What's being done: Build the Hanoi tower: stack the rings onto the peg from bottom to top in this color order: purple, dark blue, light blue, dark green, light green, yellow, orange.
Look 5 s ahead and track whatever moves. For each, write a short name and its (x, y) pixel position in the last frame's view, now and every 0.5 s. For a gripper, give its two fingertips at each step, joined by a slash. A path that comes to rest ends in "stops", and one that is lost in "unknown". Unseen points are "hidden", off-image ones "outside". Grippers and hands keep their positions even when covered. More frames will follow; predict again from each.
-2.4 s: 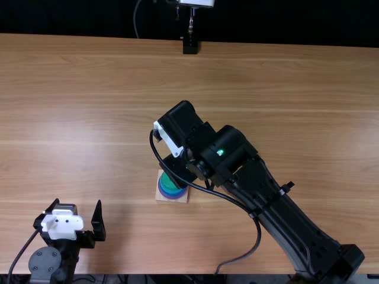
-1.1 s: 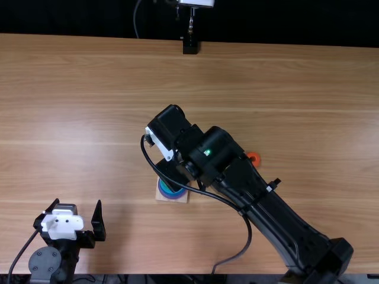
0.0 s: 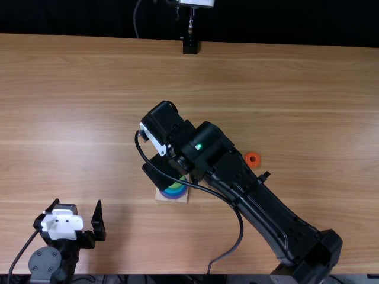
robot's right gripper: (152, 173)/(179, 149) (173, 139)/(207, 122) (195, 147)/(227, 135) (199, 146)/(233, 140) (198, 144)/(232, 139) (198, 148)/(231, 144) (198, 152)/(230, 148) (199, 154)/(228, 149) (205, 151)/(221, 149) (202, 148)/(219, 144) (202, 153)/(219, 145)

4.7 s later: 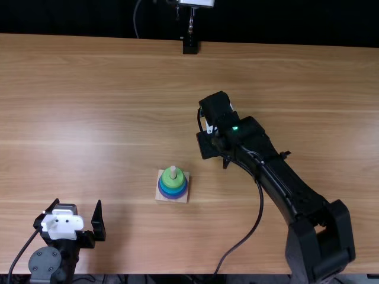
robot's right gripper: (202, 144)/(219, 139) (197, 158)/(214, 149) (187, 159)/(204, 147) (170, 172)/(187, 158) (168, 174)/(184, 159) (167, 175)/(183, 160) (166, 176)/(182, 161) (165, 176)/(181, 162) (167, 179)/(182, 164) (166, 179)/(181, 165) (163, 181)/(184, 163)

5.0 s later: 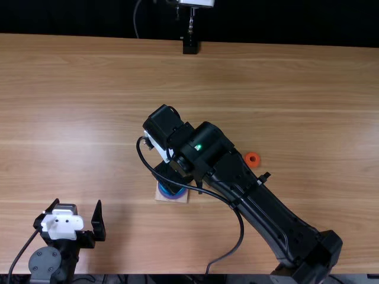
robot's right gripper: (163, 181)/(184, 163) (150, 173)/(178, 149) (170, 134)/(204, 121) (222, 136)/(257, 129) (238, 151)/(271, 141) (237, 154)/(270, 146) (235, 157)/(267, 150) (234, 162)/(266, 155) (234, 163)/(265, 156) (232, 163)/(263, 156) (235, 158)/(259, 152)

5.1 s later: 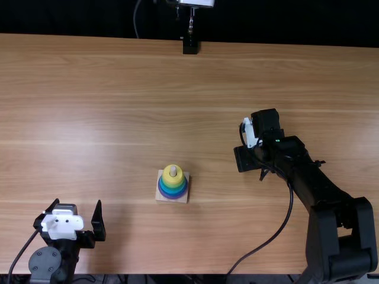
robot's right gripper: (237, 158)/(257, 153) (240, 157)/(254, 153) (231, 158)/(245, 153) (213, 153)/(228, 145) (191, 152)/(206, 141) (177, 157)/(191, 145) (167, 161)/(181, 148) (164, 164)/(177, 150) (164, 168)/(177, 154) stops

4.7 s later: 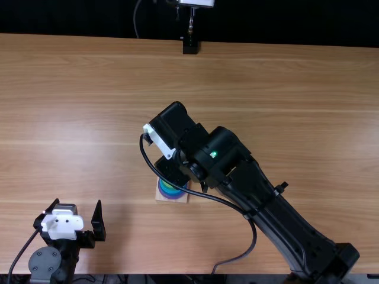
robot's right gripper: (163, 170)/(177, 156) (162, 170)/(175, 156) (161, 172)/(174, 158) (161, 173)/(174, 159) (158, 176)/(176, 157) (143, 163)/(169, 138) (202, 108)/(241, 91) (283, 123)/(327, 119) (283, 177)/(326, 173) (273, 193)/(313, 190) (274, 196)/(313, 194)

